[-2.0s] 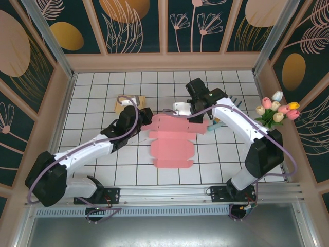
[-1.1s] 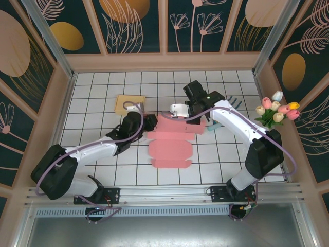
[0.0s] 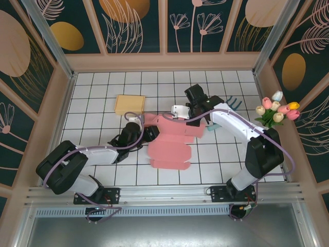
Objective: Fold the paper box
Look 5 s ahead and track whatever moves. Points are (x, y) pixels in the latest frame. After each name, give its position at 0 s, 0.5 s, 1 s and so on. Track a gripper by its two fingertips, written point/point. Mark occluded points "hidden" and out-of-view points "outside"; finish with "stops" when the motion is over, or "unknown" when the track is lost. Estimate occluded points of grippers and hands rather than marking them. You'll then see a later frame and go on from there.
pink paper box: (171, 139) (175, 144) (178, 140) (178, 141) (173, 142) (174, 142) (177, 143) stops
robot's left gripper: (154, 130)/(158, 129) (149, 130)/(153, 129) (128, 129)/(133, 128) (126, 133)/(131, 132) (127, 132)/(132, 131) (132, 132)/(137, 132) (142, 134)/(147, 135) (148, 136)/(153, 138) (152, 139)/(157, 141) (156, 138)/(162, 139) (154, 136)/(161, 137)
robot's right gripper: (186, 118)/(186, 118) (188, 120)/(188, 120) (189, 116)/(189, 116) (186, 118)/(186, 118) (180, 120)/(180, 119) (181, 120)/(181, 120) stops

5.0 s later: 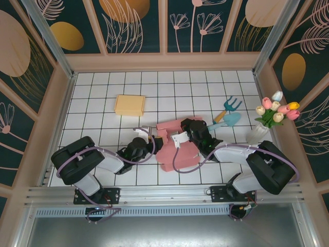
pink paper box: (179, 143) (179, 143) (179, 143) (176, 141) (174, 139) (174, 139) (173, 140) (170, 138) stops
robot's left gripper: (154, 136)/(161, 137) (154, 138)/(162, 139) (155, 138)/(163, 140) (154, 134)/(163, 135) (147, 132)/(155, 132) (148, 131)/(157, 133) (151, 128)/(159, 130) (148, 124)/(154, 125) (148, 123)/(149, 123) (142, 124)/(151, 124) (145, 123)/(152, 123)

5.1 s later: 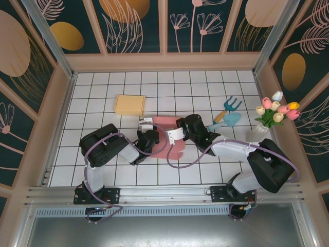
pink paper box: (168, 137) (166, 139) (164, 144) (163, 144) (163, 144) (163, 143) (164, 143) (165, 141) stops
robot's left gripper: (147, 123)/(152, 123) (143, 124)/(150, 124) (137, 132)/(147, 133) (141, 126)/(151, 127) (148, 123)/(152, 124) (146, 124)/(151, 125) (138, 127)/(150, 130) (142, 127)/(154, 130) (145, 129)/(156, 131) (144, 127)/(154, 128) (148, 125)/(152, 125)

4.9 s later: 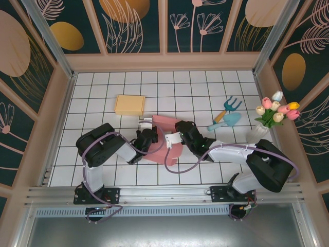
pink paper box: (164, 139) (164, 139) (164, 139) (161, 140) (156, 138) (157, 132) stops
robot's left gripper: (149, 125)/(153, 125) (140, 127)/(151, 128) (143, 123)/(155, 126) (148, 123)/(151, 124) (140, 125)/(141, 125) (139, 120)/(140, 120) stops
robot's right gripper: (179, 123)/(179, 123) (178, 123)/(177, 123) (179, 123)/(179, 123) (177, 124)/(177, 123) (174, 131)/(172, 114) (177, 96)/(197, 87) (162, 114)/(179, 109) (164, 112)/(179, 109) (164, 118)/(174, 117) (165, 115)/(173, 115) (168, 111)/(176, 112)

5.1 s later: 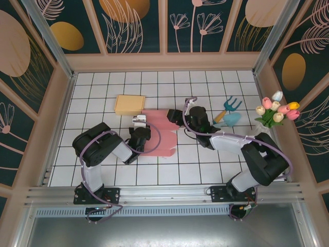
robot's right gripper: (169, 111)/(177, 112) (167, 112)/(173, 114) (168, 110)/(171, 112) (169, 113)/(173, 115) (167, 113)/(170, 115) (168, 114)/(169, 114) (172, 118)/(176, 120) (177, 123)/(183, 125) (173, 124)/(179, 125) (162, 125)/(167, 125) (160, 126)/(165, 126)

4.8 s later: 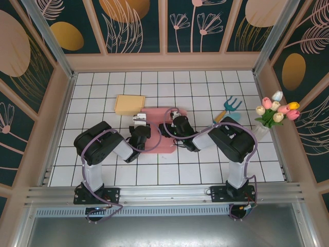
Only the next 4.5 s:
robot's right gripper: (160, 126)/(164, 127) (163, 124)/(168, 125) (178, 119)/(185, 119) (197, 112)/(206, 110) (185, 116)/(192, 112) (179, 123)/(185, 118) (173, 127)/(178, 122) (169, 125)/(175, 120) (168, 121)/(174, 117) (169, 117)/(174, 115)

